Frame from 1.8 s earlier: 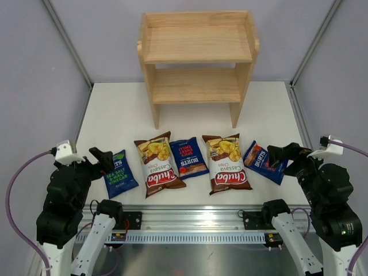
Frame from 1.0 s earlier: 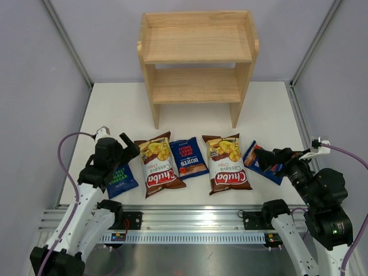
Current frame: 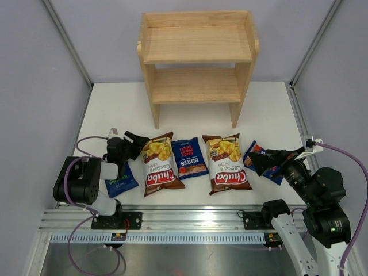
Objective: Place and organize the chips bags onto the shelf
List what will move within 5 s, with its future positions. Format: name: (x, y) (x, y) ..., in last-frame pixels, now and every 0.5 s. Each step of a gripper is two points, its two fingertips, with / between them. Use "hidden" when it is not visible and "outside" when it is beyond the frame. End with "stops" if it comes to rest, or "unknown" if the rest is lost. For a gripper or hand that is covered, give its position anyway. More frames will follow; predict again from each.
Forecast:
brown Chuba cassava chips bag: (159, 164) (154, 163) (146, 150) (137, 126) (146, 113) (152, 118) (157, 123) (168, 128) (183, 128) (191, 110) (182, 98)
robot's left gripper: (143, 147)/(148, 138) (141, 141)/(142, 140) (133, 134)/(133, 134) (122, 95)/(122, 95) (128, 77)/(128, 77) (141, 89)/(141, 89) (136, 95)/(136, 95) (143, 96)/(143, 86) (120, 108)/(133, 99) (105, 141)/(125, 137) (106, 152)/(126, 151)
robot's right gripper: (250, 152)/(267, 150) (248, 151)/(265, 149) (240, 150)/(255, 149) (212, 144)/(218, 144) (167, 159)/(170, 146) (157, 158)/(163, 145) (160, 154)/(162, 148) (177, 161)/(178, 156) (187, 158)/(190, 155) (191, 126)/(193, 126) (181, 102)/(183, 103)

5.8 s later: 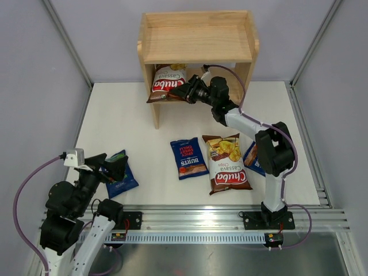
brown Chuba cassava chips bag: (227, 163) (227, 163) (227, 163) (227, 163) (227, 163) (227, 163) (227, 163) (227, 163) (229, 162) (235, 154) (236, 151)
robot's left gripper: (107, 154)/(126, 155) (107, 153)/(126, 155) (106, 154)/(126, 155) (106, 154)/(126, 155) (112, 151)/(131, 151) (127, 154)/(144, 154) (125, 155)/(143, 155) (125, 155)/(143, 156) (125, 155)/(143, 156) (129, 154)/(146, 154) (164, 157)/(173, 161)
robot's right gripper: (171, 91)/(173, 93) (169, 88)/(173, 94) (173, 91)/(182, 99) (182, 101)/(193, 108) (210, 131)/(226, 132) (233, 141)/(249, 147) (231, 135)/(243, 141) (227, 141)/(237, 147) (231, 142)/(233, 143) (239, 135)/(241, 136) (245, 133)/(246, 135)

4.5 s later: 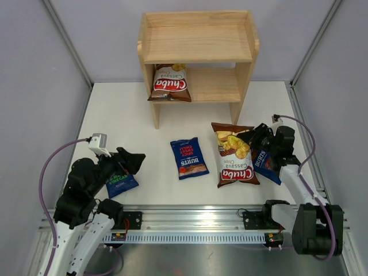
brown Chuba cassava chips bag: (235, 154) (236, 152) (237, 146) (239, 145) (240, 148) (235, 151) (217, 126) (217, 102) (221, 93) (219, 88) (220, 81)
robot's left gripper: (128, 154)/(145, 154) (162, 157)/(172, 161) (192, 162)/(201, 172) (213, 163)/(221, 178) (222, 168)/(225, 174) (217, 172)/(219, 175) (207, 147)/(210, 147) (210, 120)/(213, 118) (216, 108)/(219, 106) (212, 102)/(215, 100) (213, 94)/(216, 92)
robot's right gripper: (239, 135)/(241, 137) (245, 133)/(246, 135) (251, 129)/(251, 131) (253, 129)/(252, 131) (257, 132)/(256, 134) (262, 129)/(261, 139) (269, 133)/(278, 143) (272, 138)/(282, 147) (275, 141)/(286, 148) (274, 144)/(284, 150) (272, 145)/(282, 151)

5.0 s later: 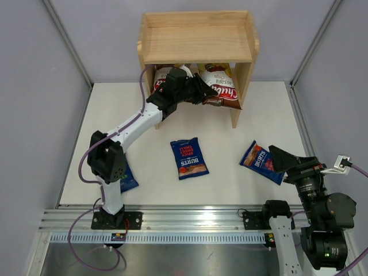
robot's left gripper: (213, 95)/(216, 93) (216, 90)/(219, 88) (213, 92)/(223, 86) (204, 96)/(218, 91) (204, 95)/(217, 93) (208, 94)/(222, 94) (211, 93)/(226, 94) (204, 97)/(221, 99) (202, 102)/(219, 102) (201, 102)/(218, 104) (203, 92)/(219, 100)
robot's right gripper: (272, 145)/(282, 151) (272, 146)/(282, 152) (270, 147)/(280, 152) (269, 146)/(278, 152) (269, 146)/(277, 151) (267, 148)/(276, 152) (267, 149)/(276, 153) (266, 148)/(274, 152) stops

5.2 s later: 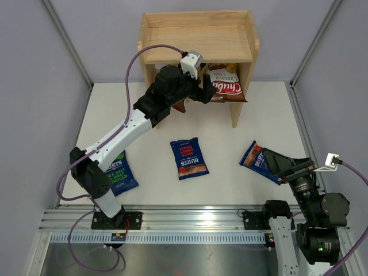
brown Chuba cassava chips bag: (175, 83) (176, 82) (174, 82) (173, 80) (172, 77) (173, 77) (174, 77) (174, 77) (175, 75) stops
robot's left gripper: (201, 82)/(216, 89) (187, 99)/(196, 101) (192, 98)/(196, 100) (186, 89)/(189, 90) (185, 85)/(187, 85) (182, 81)/(185, 81) (178, 85)/(181, 85) (171, 110)/(171, 110) (181, 102)/(182, 102) (179, 99)/(181, 98) (159, 123)/(178, 120)
robot's right gripper: (264, 148)/(272, 151) (263, 147)/(270, 151) (263, 148)/(269, 151) (263, 149)/(270, 152) (265, 149)/(272, 152) (265, 150)/(272, 153) (265, 150)/(272, 153) (265, 150)/(272, 153) (265, 150)/(272, 153) (265, 150)/(272, 153) (248, 141)/(257, 148)

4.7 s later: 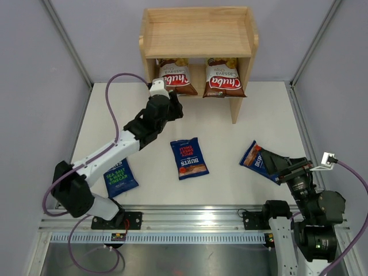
blue Burts spicy sweet chilli bag: (189, 158) (189, 158) (189, 158) (190, 158) (191, 159) (188, 159) (184, 147) (181, 101) (188, 104) (190, 109) (191, 96)
robot's left gripper: (170, 108)/(181, 106) (161, 141)/(178, 139) (169, 149)/(181, 146) (173, 146)/(182, 143) (176, 147)/(183, 145) (177, 150)/(177, 150) (177, 127)/(177, 127) (163, 81)/(163, 81) (170, 85)/(170, 85) (171, 85)/(171, 85) (129, 77)/(132, 75)
robot's right gripper: (262, 149)/(270, 152) (240, 144)/(248, 150) (239, 147)/(246, 150) (240, 147)/(247, 149) (241, 147)/(248, 149) (241, 148)/(248, 149) (231, 148)/(234, 152) (206, 151)/(207, 144) (193, 132)/(195, 125) (197, 128)/(197, 128) (200, 114)/(200, 113)

